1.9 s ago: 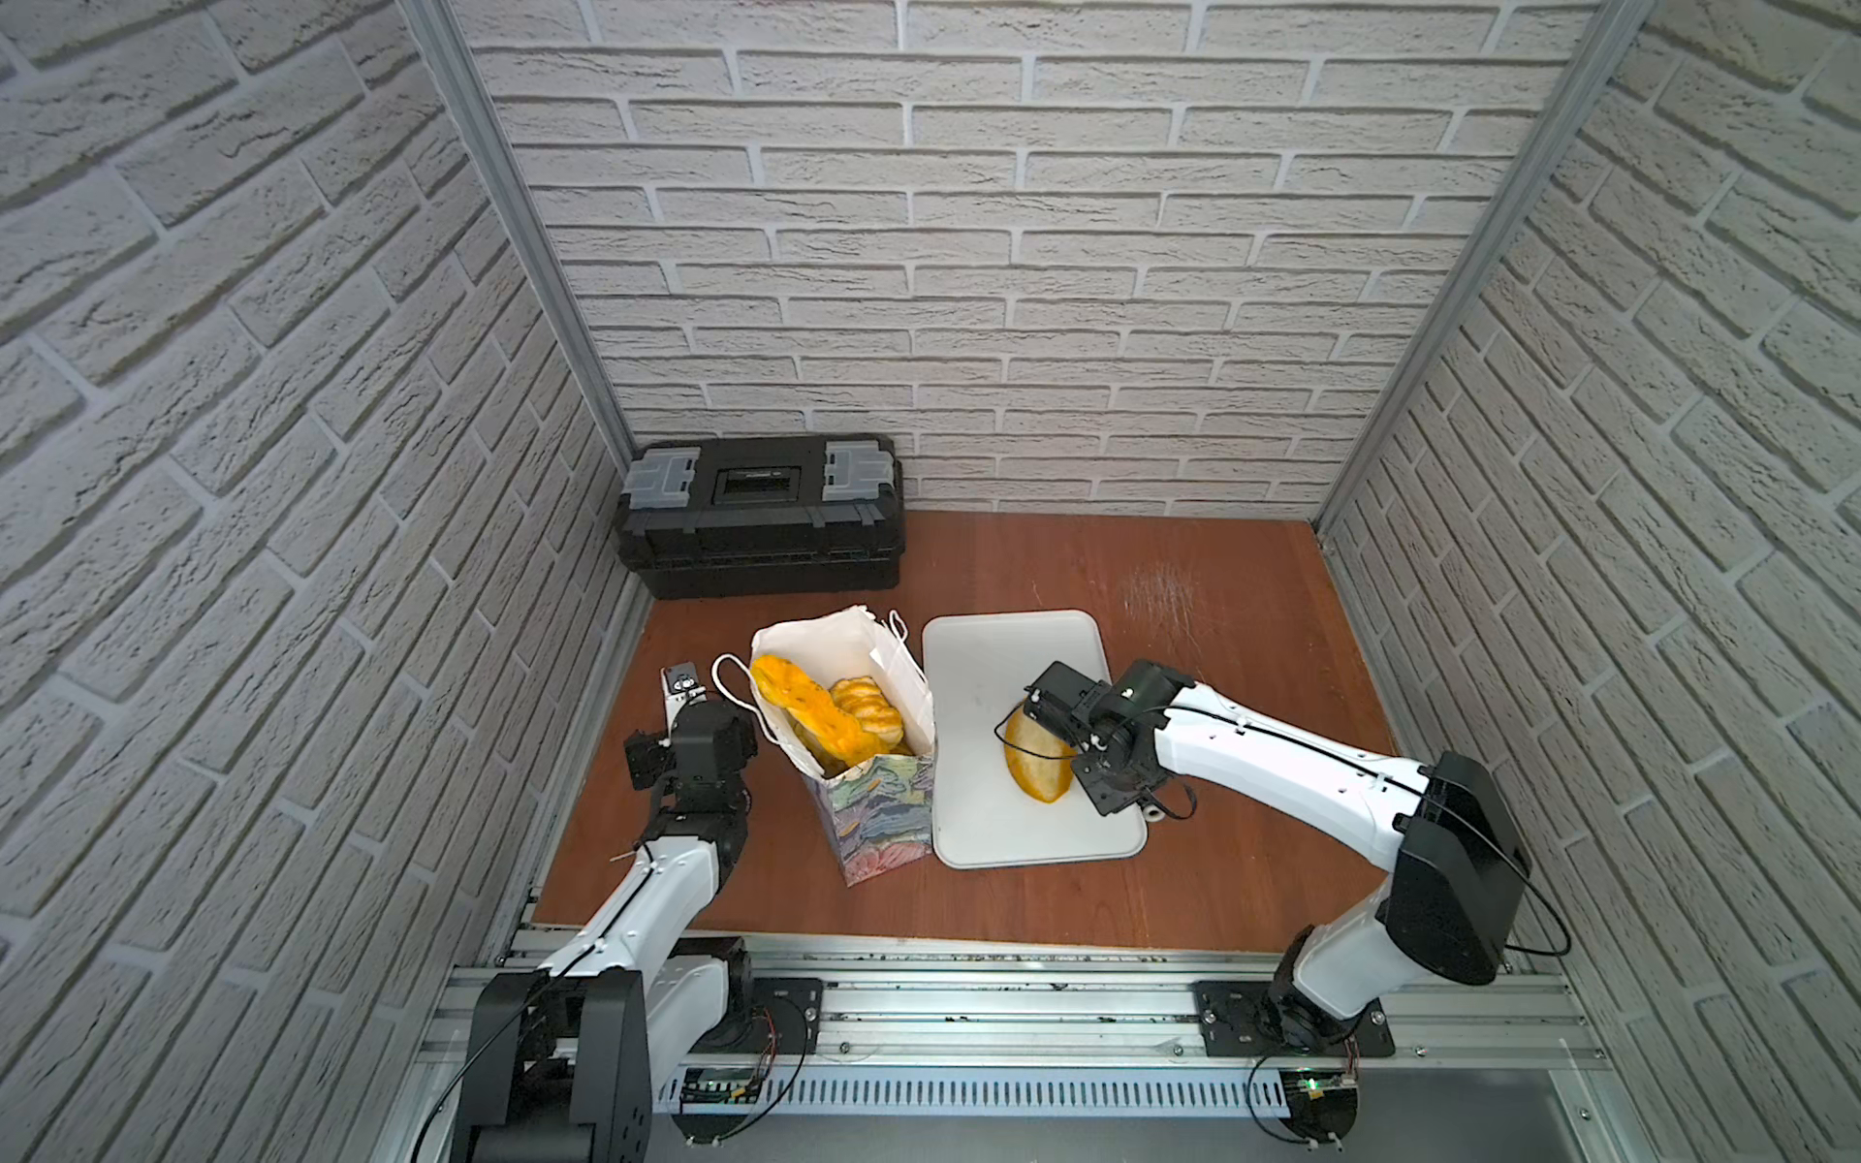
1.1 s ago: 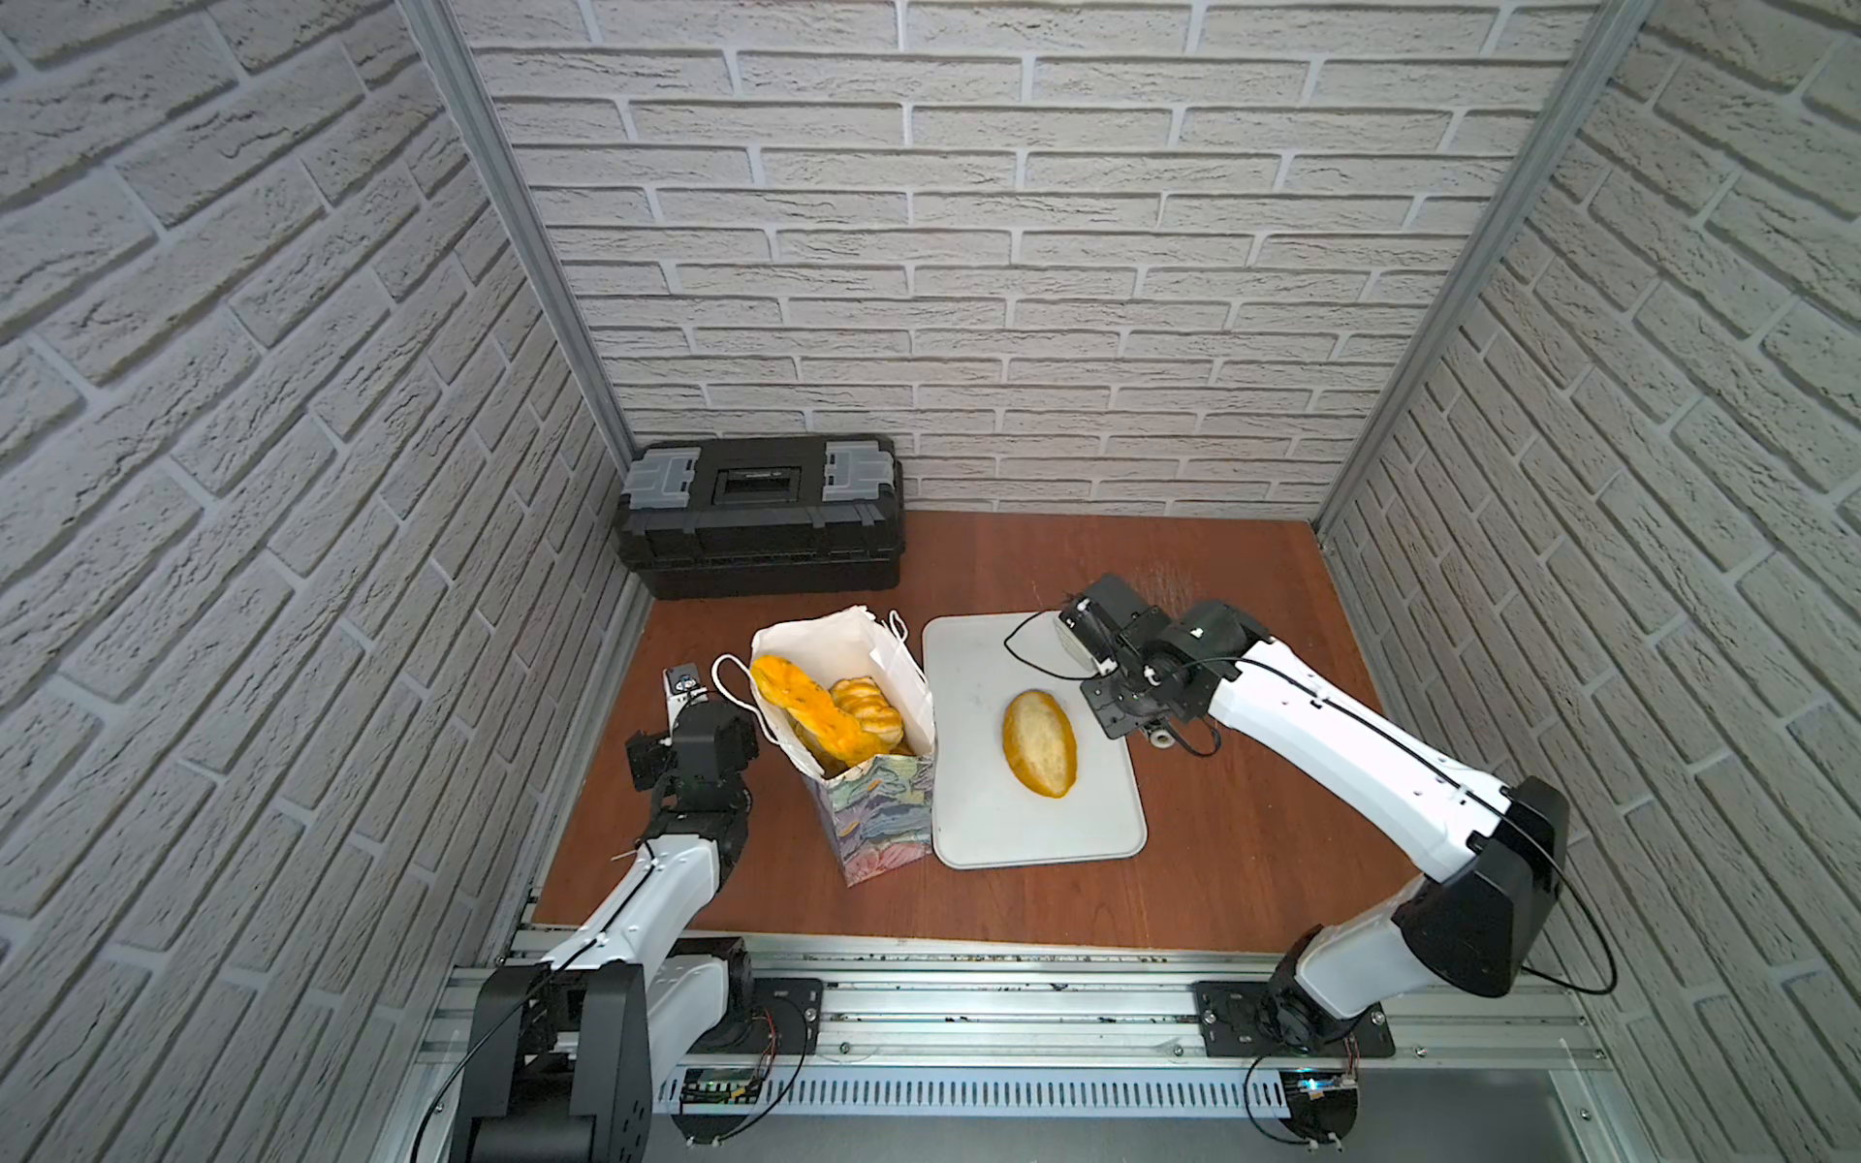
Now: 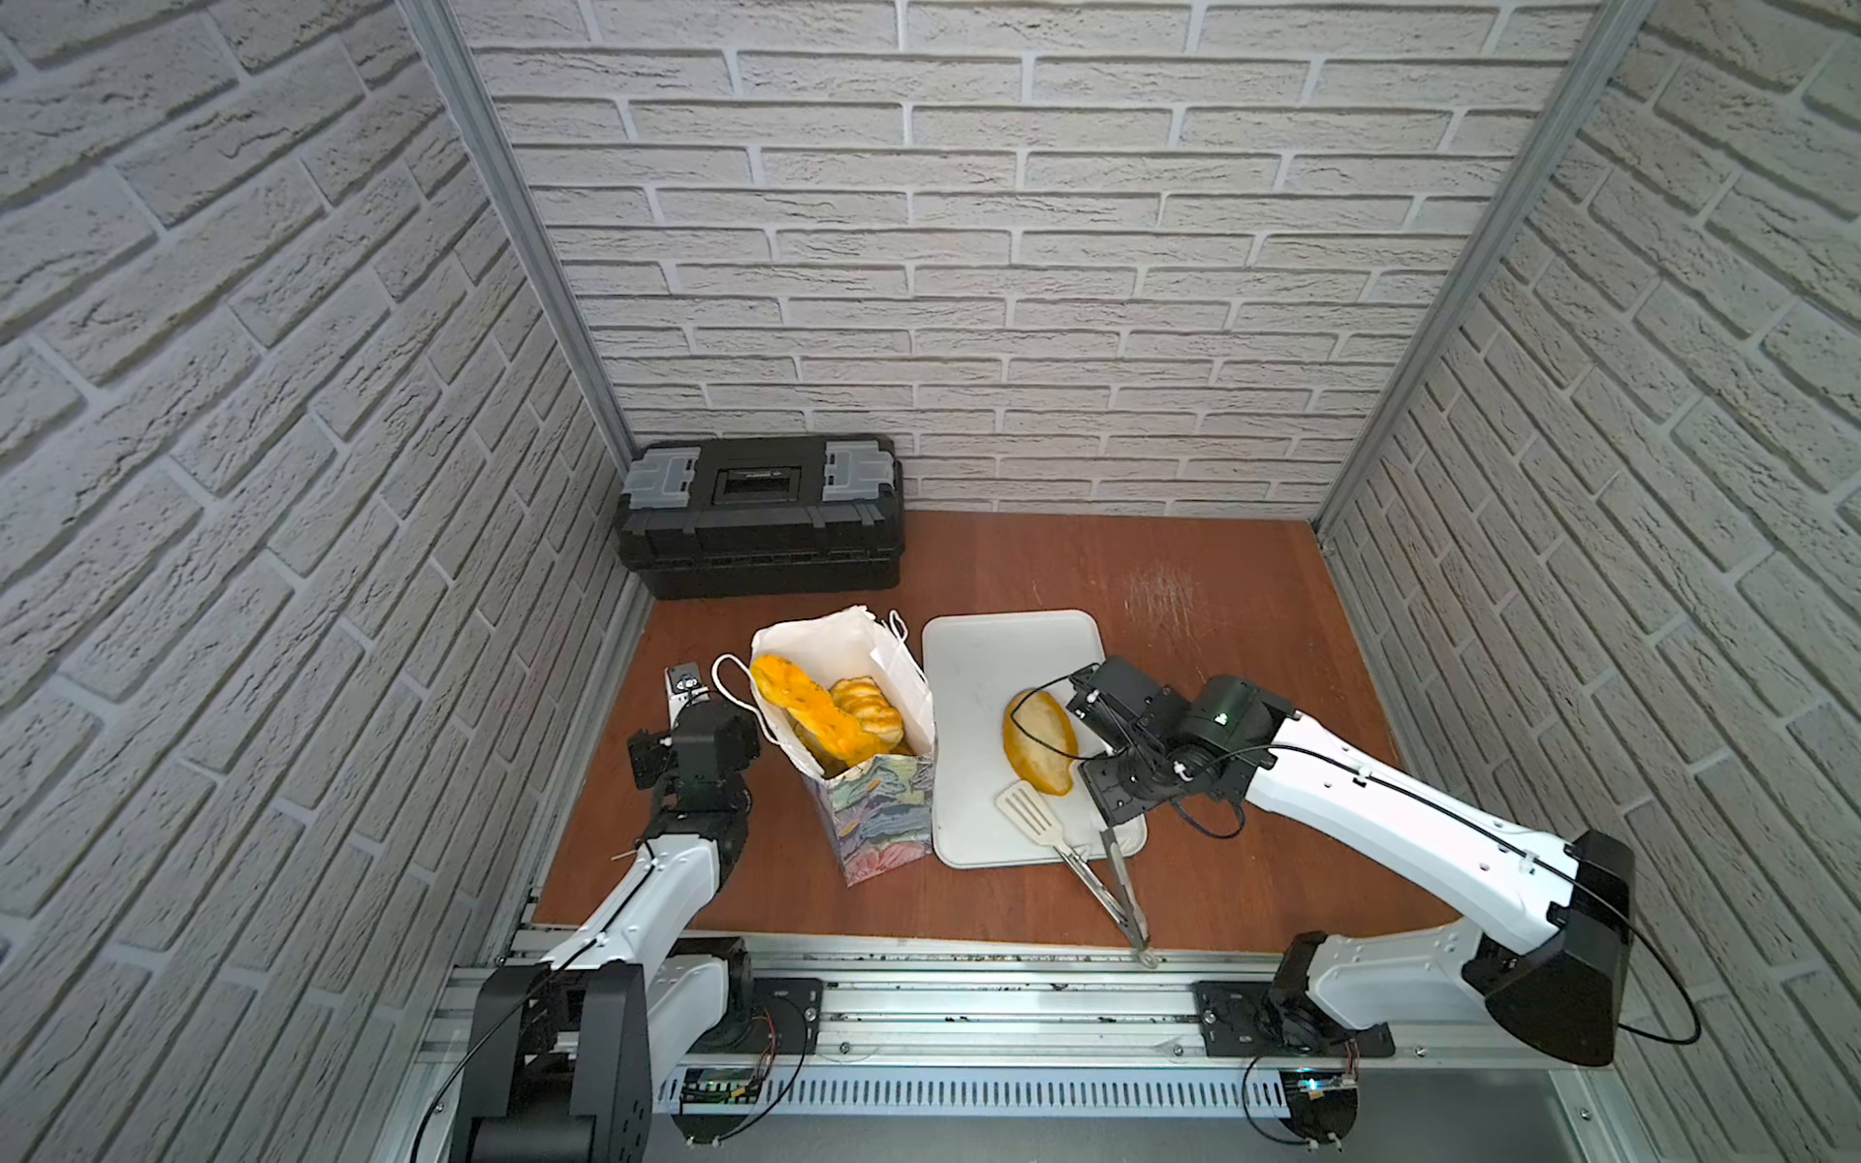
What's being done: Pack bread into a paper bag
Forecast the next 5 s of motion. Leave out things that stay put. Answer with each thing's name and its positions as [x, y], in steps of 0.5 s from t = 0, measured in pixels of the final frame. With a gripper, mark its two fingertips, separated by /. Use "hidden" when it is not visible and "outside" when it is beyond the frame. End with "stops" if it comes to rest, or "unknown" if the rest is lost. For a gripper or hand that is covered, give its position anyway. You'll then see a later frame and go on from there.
white-tipped metal tongs: [1082, 858] [1053, 898] [1053, 898] [1053, 898] [1053, 898] [1053, 898] [1053, 898] [1038, 890] [1029, 881] [1045, 844] [1052, 835]
robot's right gripper: [1096, 793]/[1138, 771] [1101, 833]/[1137, 810] [1106, 921]/[1145, 885] [1066, 944]/[1101, 898] [1059, 965]/[1091, 913] [1054, 943]/[1089, 891] [1061, 946]/[1096, 894] [1058, 940]/[1090, 898] [1067, 914]/[1084, 894] [1082, 840]/[1097, 827] [1073, 843]/[1103, 818]

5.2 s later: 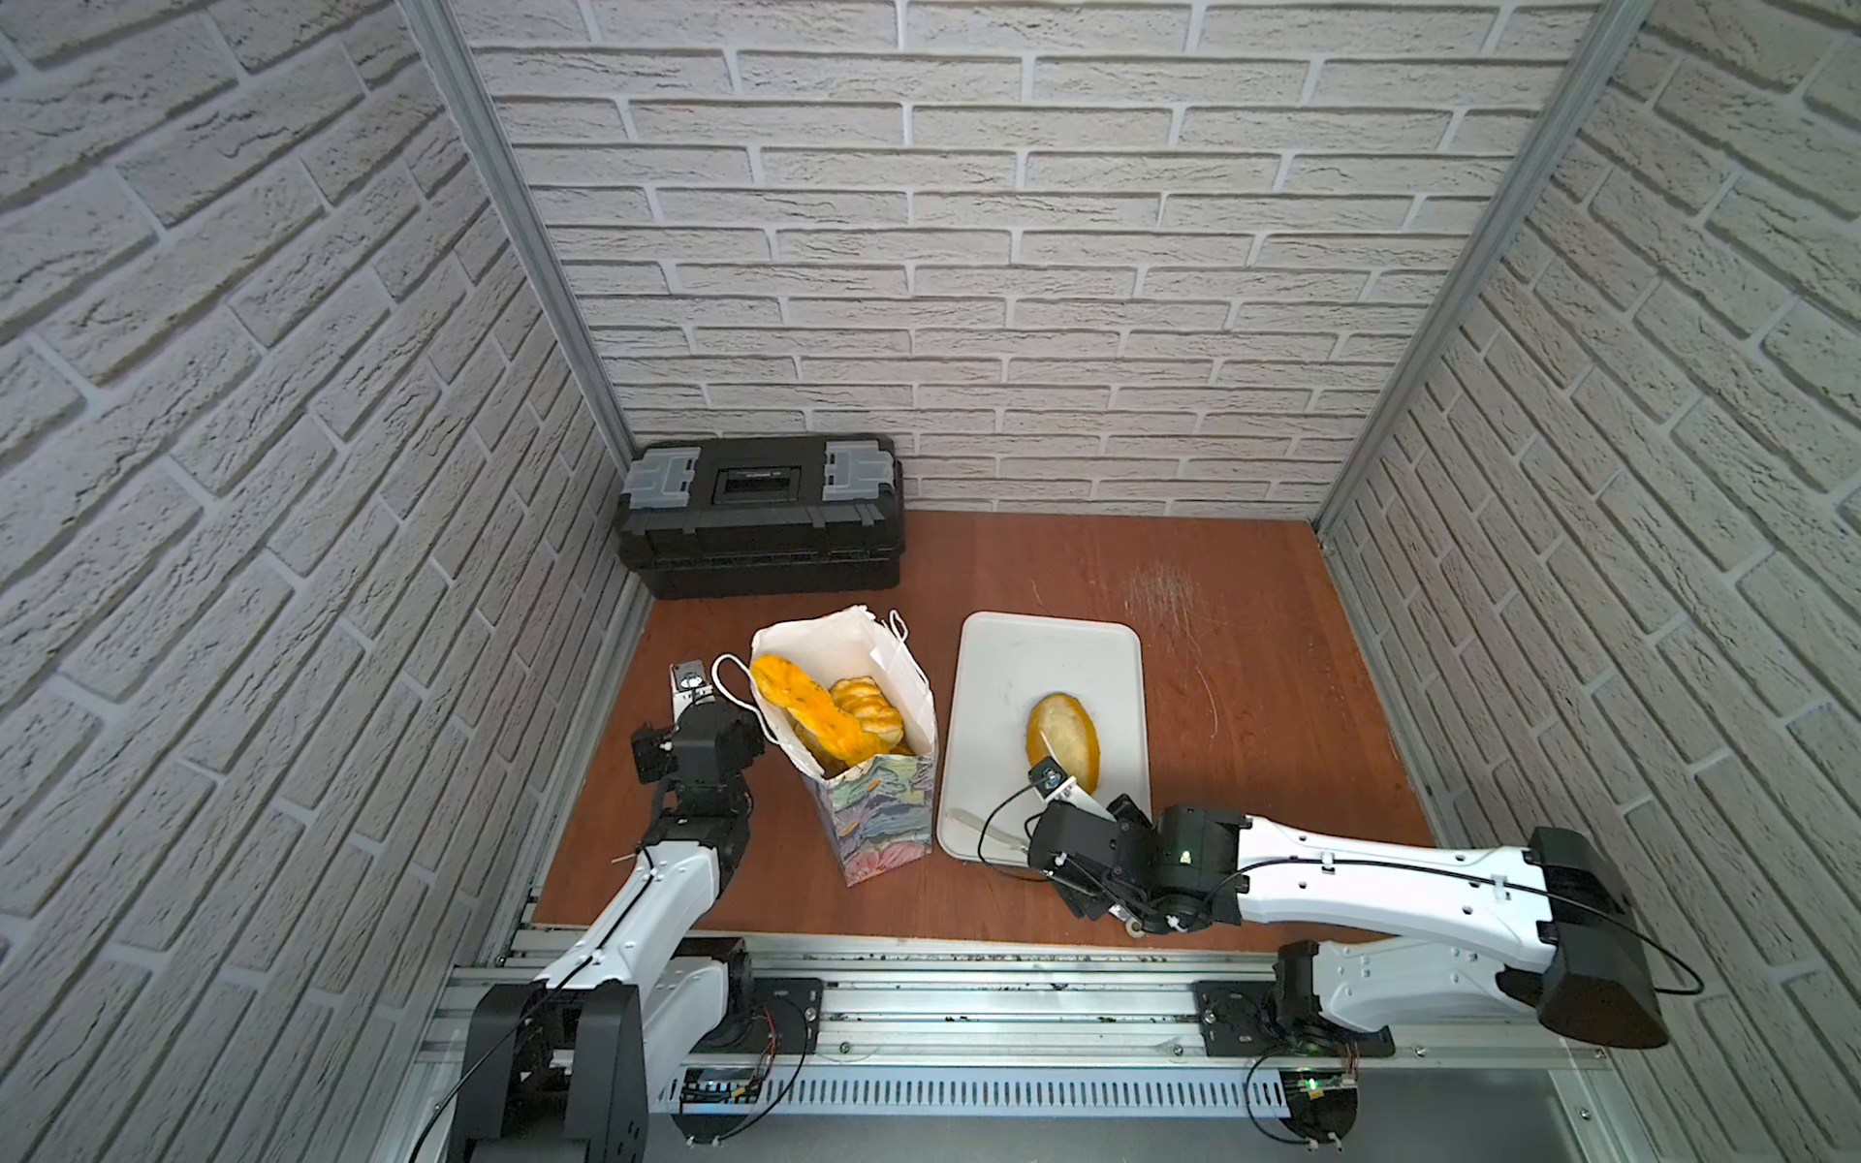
white-tipped metal tongs: [1053, 837] [1053, 837] [1053, 837] [1053, 837] [1053, 835] [1066, 821] [1084, 802] [1098, 778] [1101, 772] [1097, 784] [1095, 812]
robot's right gripper: [1059, 865]/[1105, 825] [1070, 896]/[1115, 856] [1055, 895]/[1099, 855] [1059, 885]/[1104, 847] [1054, 880]/[1088, 849] [1068, 861]/[1090, 843] [1084, 833]/[1107, 815] [1099, 810]/[1122, 795] [1099, 794]/[1123, 781] [1092, 814]/[1131, 793] [1094, 829]/[1134, 808]

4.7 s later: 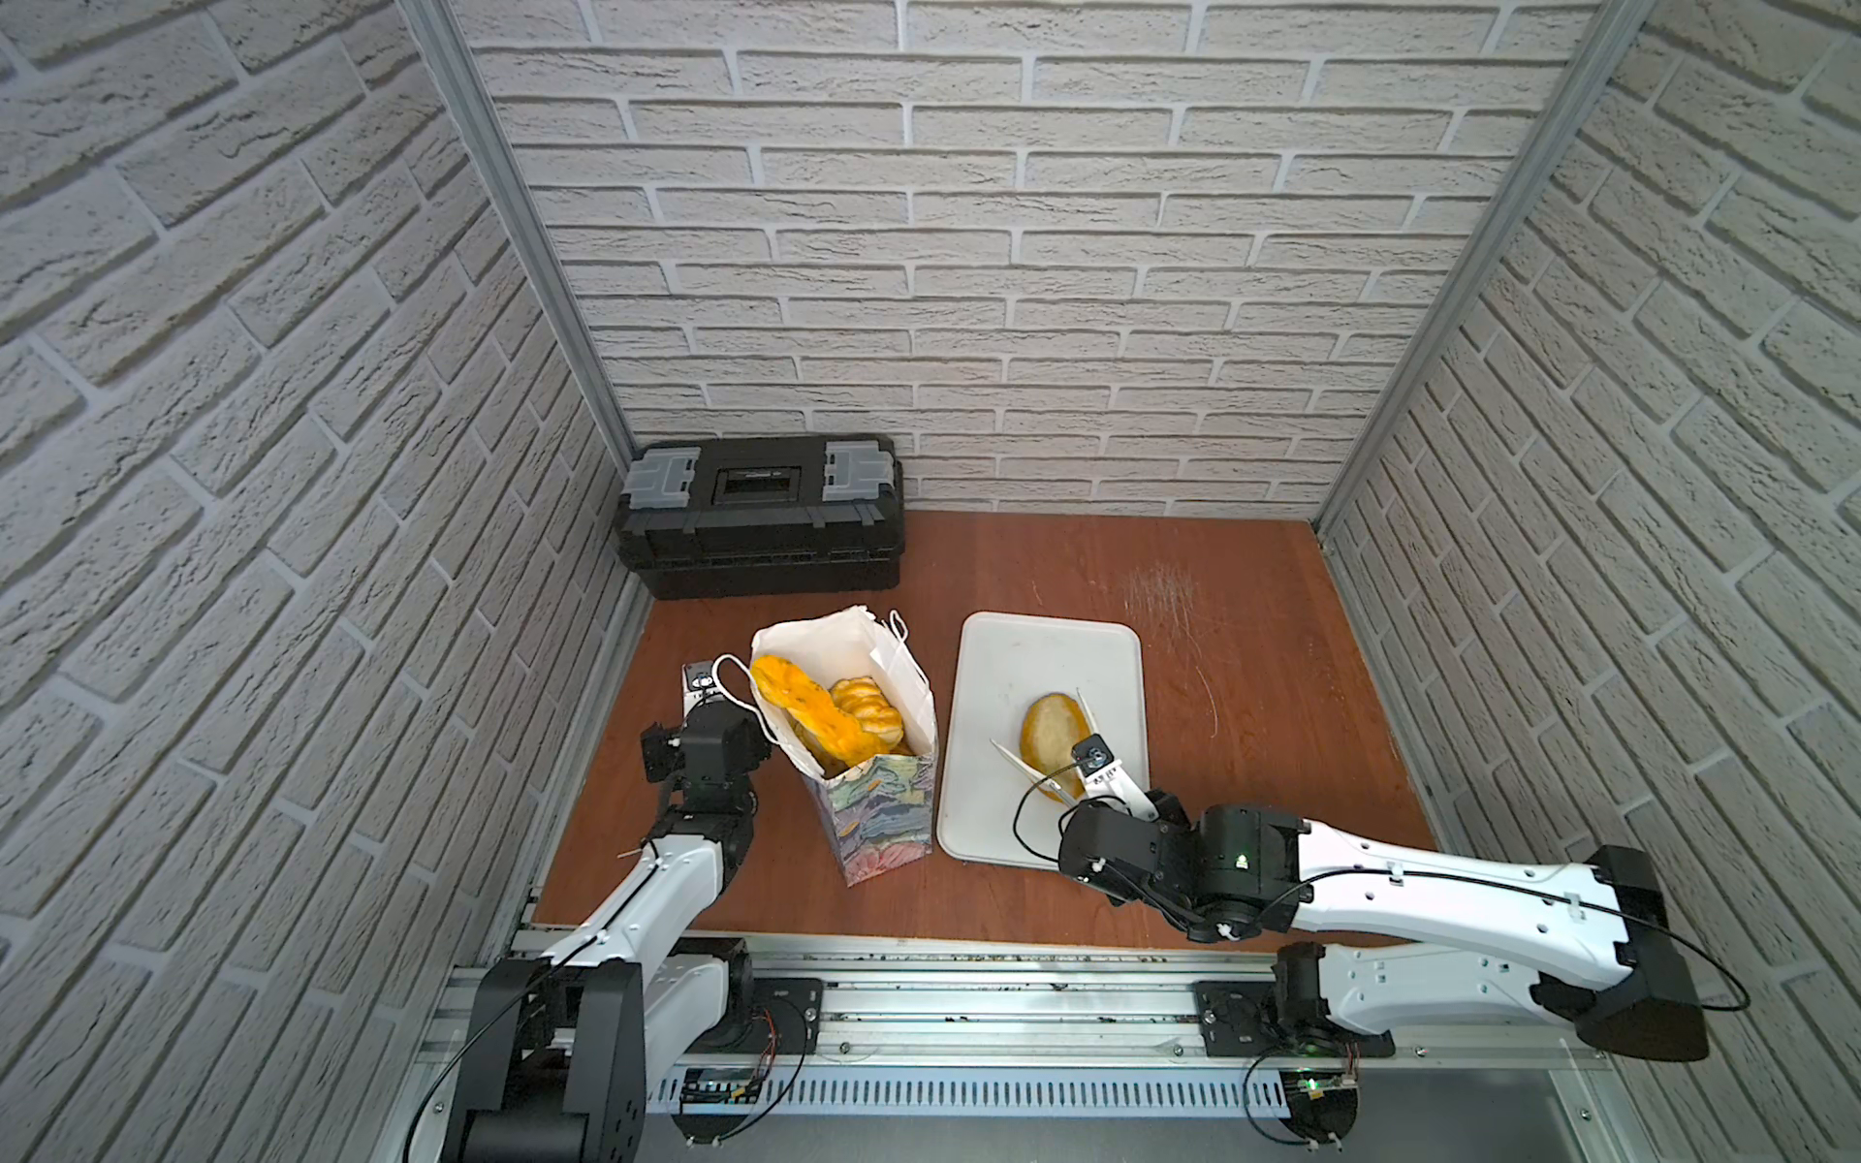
white-tipped metal tongs: [1093, 797] [1097, 826] [1101, 855] [1104, 867] [1107, 869] [1108, 869] [1108, 869] [1108, 869] [1105, 869] [1110, 833] [1108, 826]
robot's right gripper: [1092, 830]/[1131, 808] [1089, 824]/[1133, 804] [1079, 828]/[1122, 809] [1089, 887]/[1148, 862] [1077, 894]/[1145, 870] [1084, 900]/[1159, 877] [1080, 894]/[1153, 875] [1074, 881]/[1135, 866] [1092, 881]/[1127, 872] [1099, 850]/[1131, 840] [1098, 845]/[1139, 832]

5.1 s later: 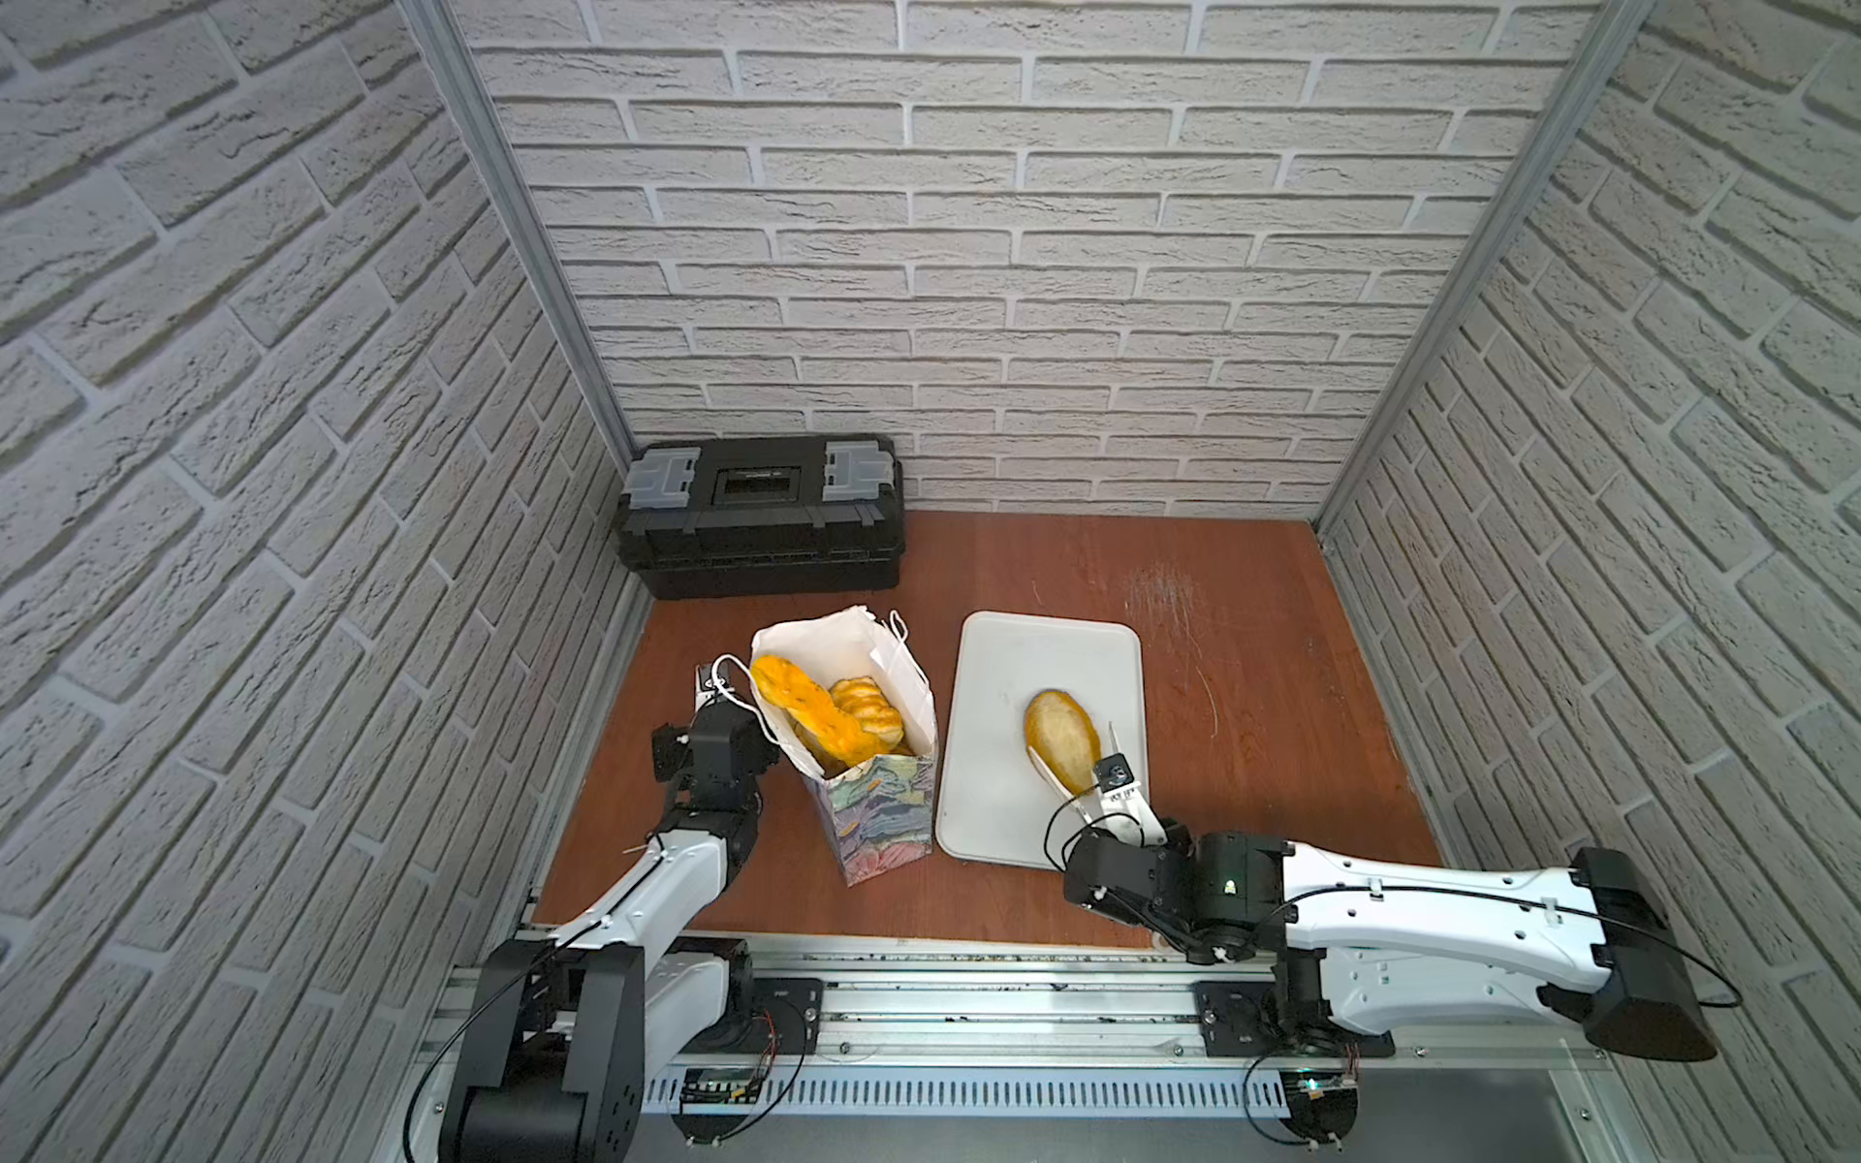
oval bread loaf: [1061, 741] [1061, 741] [1060, 738] [1057, 736] [1053, 736] [1042, 712] [990, 645] [898, 624] [805, 602] [819, 657] [831, 670]
white-tipped metal tongs: [1108, 826] [1108, 820] [1103, 812] [1098, 805] [1095, 803] [1089, 783] [1058, 727] [997, 699] [936, 672] [925, 715] [923, 728]
robot's right gripper: [1096, 847]/[1138, 832] [1092, 831]/[1134, 818] [1078, 830]/[1118, 815] [1082, 814]/[1122, 803] [1079, 820]/[1115, 807] [1090, 795]/[1104, 790] [1076, 693]/[1092, 687] [1030, 629]/[1046, 620] [930, 692]/[944, 677] [922, 732]/[935, 719] [928, 738]/[941, 726]

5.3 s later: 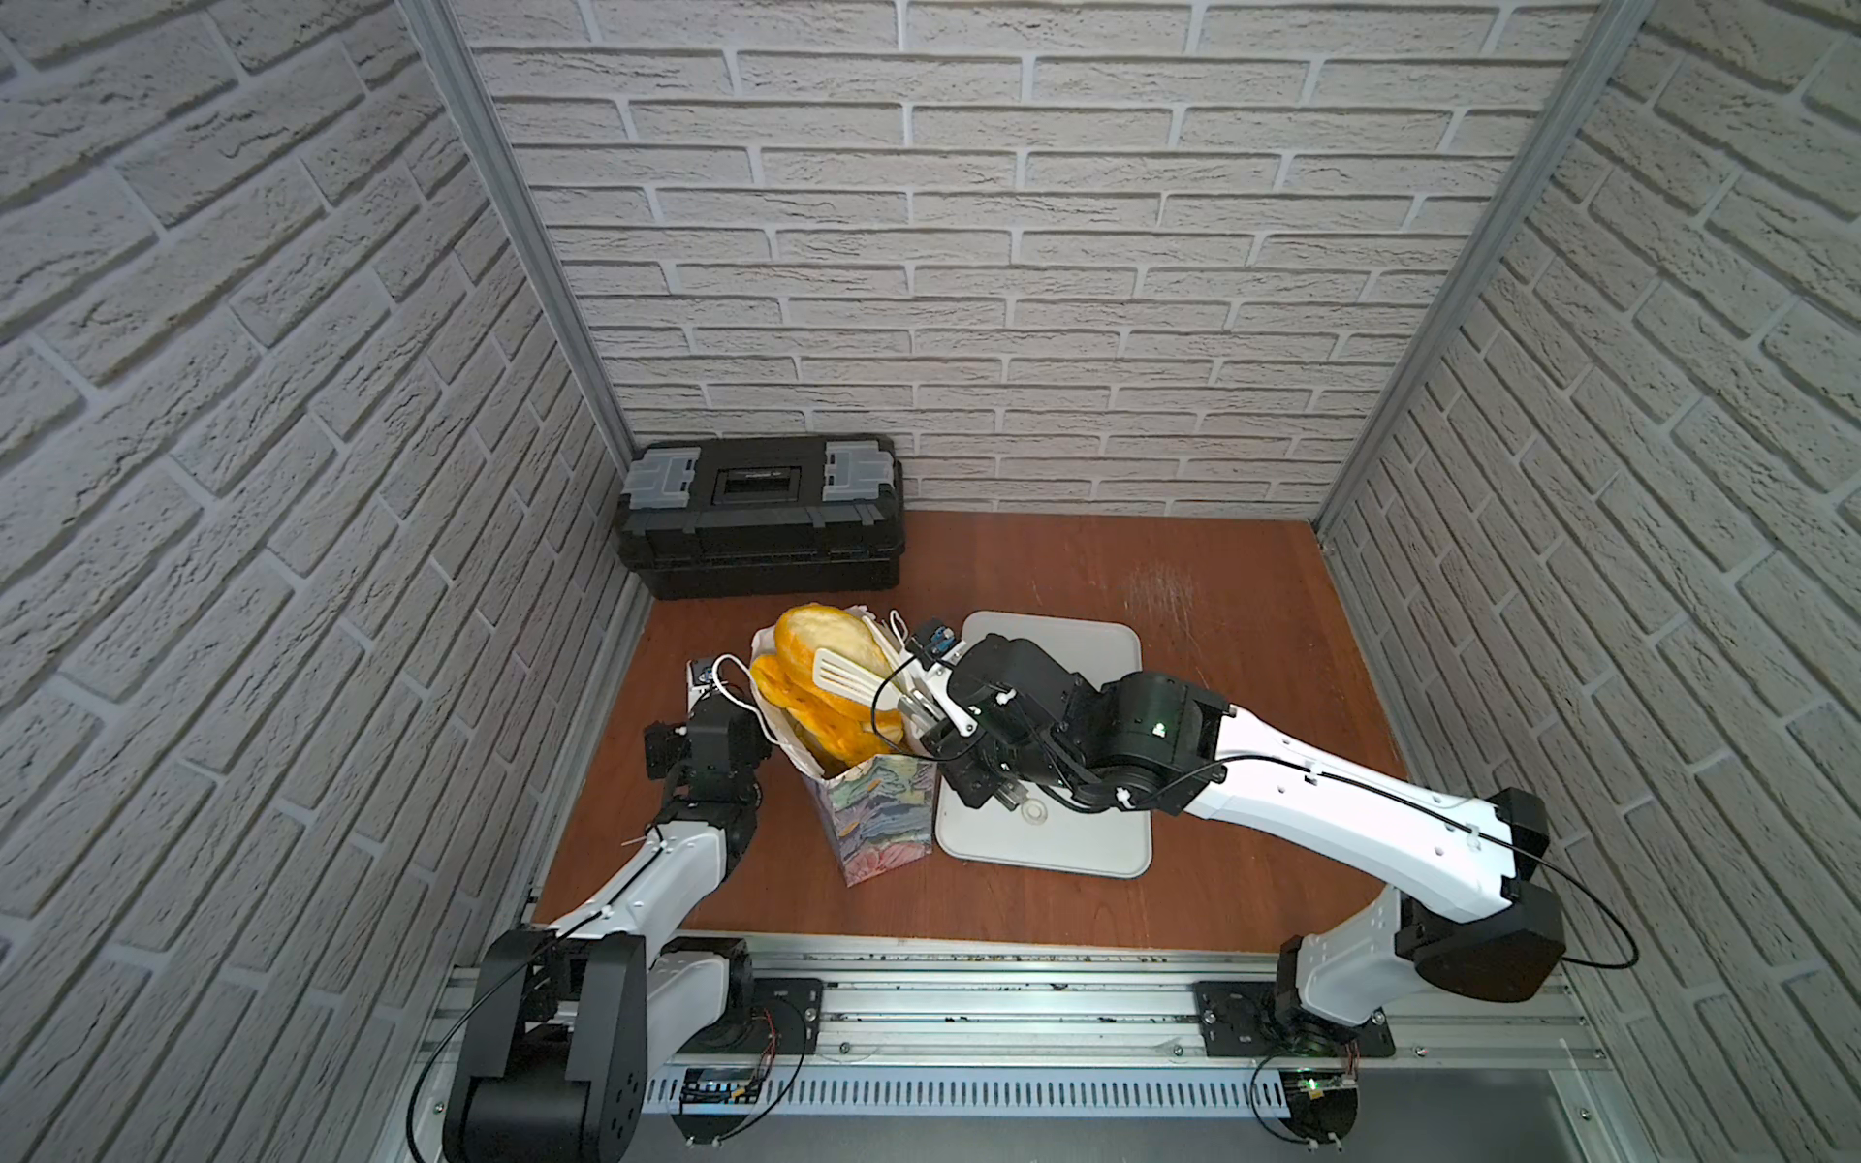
oval bread loaf: [837, 669] [839, 677] [837, 663] [843, 689] [844, 712] stops
white-tipped metal tongs: [925, 730] [922, 728] [925, 715] [926, 707] [923, 703] [993, 655] [1090, 644] [1166, 682] [1197, 720] stops
robot's right gripper: [927, 740]/[944, 725] [920, 748]/[944, 726] [924, 739]/[952, 712] [919, 745]/[954, 711] [912, 745]/[949, 709] [964, 685]/[993, 657] [1100, 638]/[1115, 630] [1157, 680]/[1171, 676] [1198, 741]/[1212, 742] [1185, 726]/[1197, 728] [1179, 721]/[1191, 723]

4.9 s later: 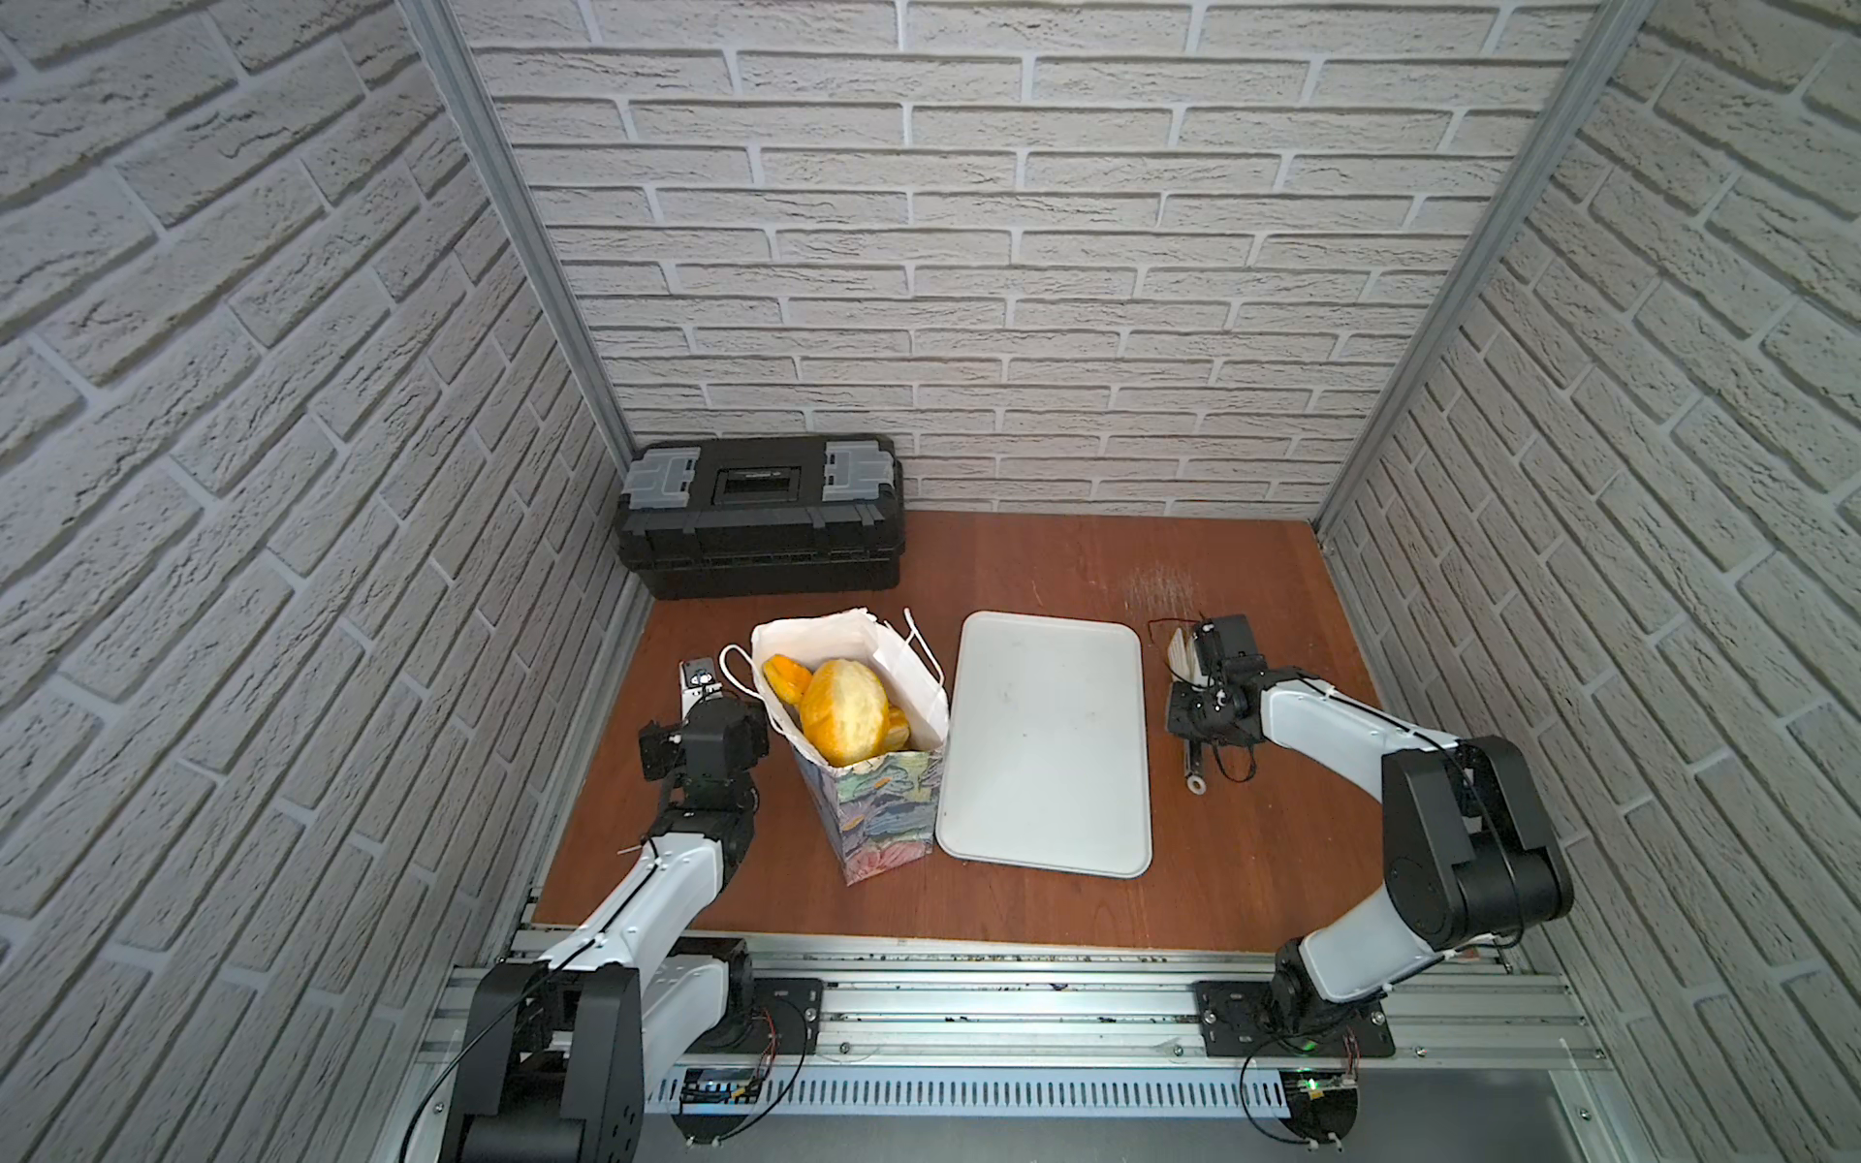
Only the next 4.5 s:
robot's left gripper: [657, 726]/[730, 701] [656, 725]/[730, 700] [656, 725]/[730, 700] [656, 725]/[730, 700] [657, 723]/[731, 698] [674, 710]/[747, 692] [695, 680]/[765, 668] stops
robot's right gripper: [1180, 720]/[1191, 722] [1175, 727]/[1193, 731] [1164, 729]/[1208, 737] [1170, 701]/[1224, 709] [1174, 681]/[1243, 682] [1191, 701]/[1264, 698] [1203, 693]/[1276, 693] [1210, 674]/[1285, 677] [1192, 677]/[1263, 678] [1185, 679]/[1255, 680]

